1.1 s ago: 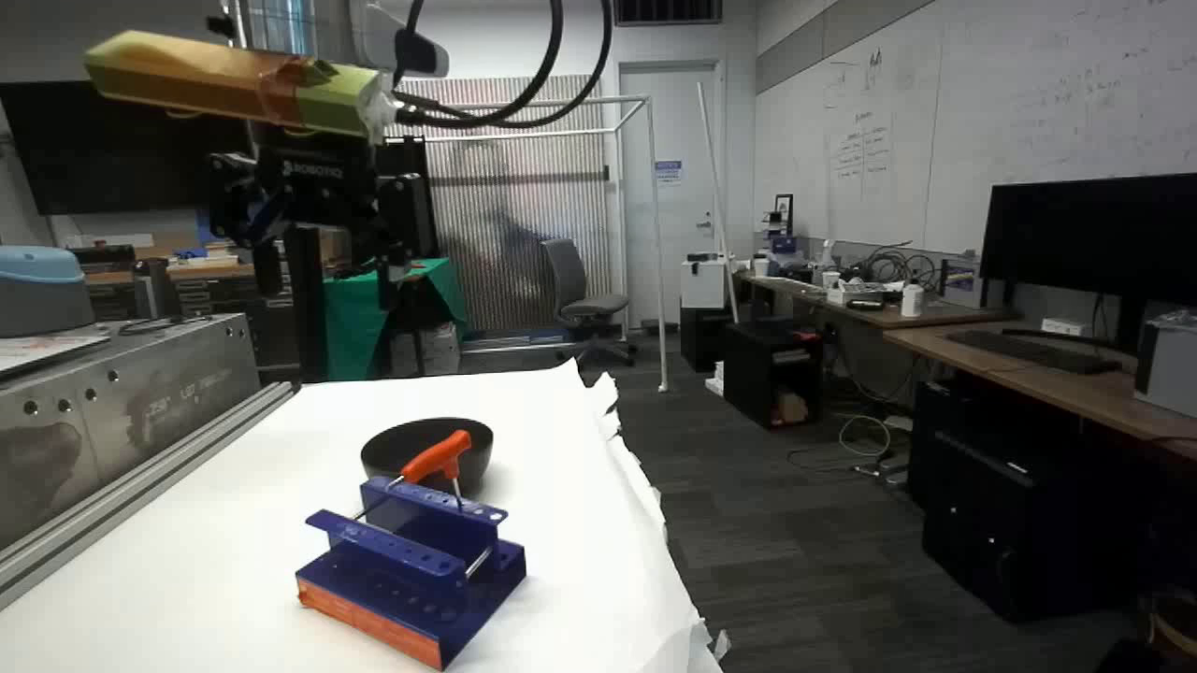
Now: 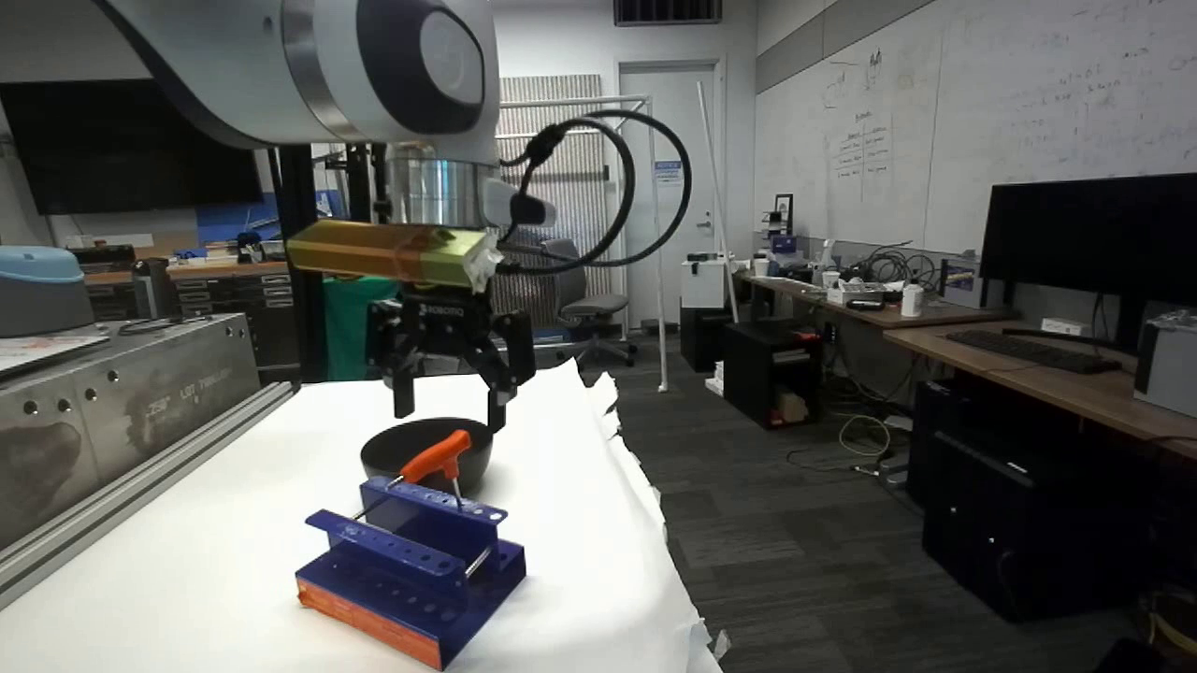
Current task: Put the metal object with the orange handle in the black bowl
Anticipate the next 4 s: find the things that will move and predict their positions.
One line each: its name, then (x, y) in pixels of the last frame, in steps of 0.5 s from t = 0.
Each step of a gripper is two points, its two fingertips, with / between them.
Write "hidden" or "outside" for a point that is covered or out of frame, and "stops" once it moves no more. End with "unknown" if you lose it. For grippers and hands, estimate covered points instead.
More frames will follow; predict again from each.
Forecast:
orange-handled hex key: (441, 471) (441, 471) (438, 473) (437, 474) (448, 397) (441, 300) (439, 374) (438, 422) (442, 449)
gripper: (493, 430)/(407, 418) (501, 477)/(419, 463) (470, 486)/(405, 477) (442, 475)/(422, 473) (453, 376)/(435, 376) (449, 286)/(433, 280) (445, 367)/(431, 359) (442, 443)/(429, 434) (461, 441)/(427, 418)

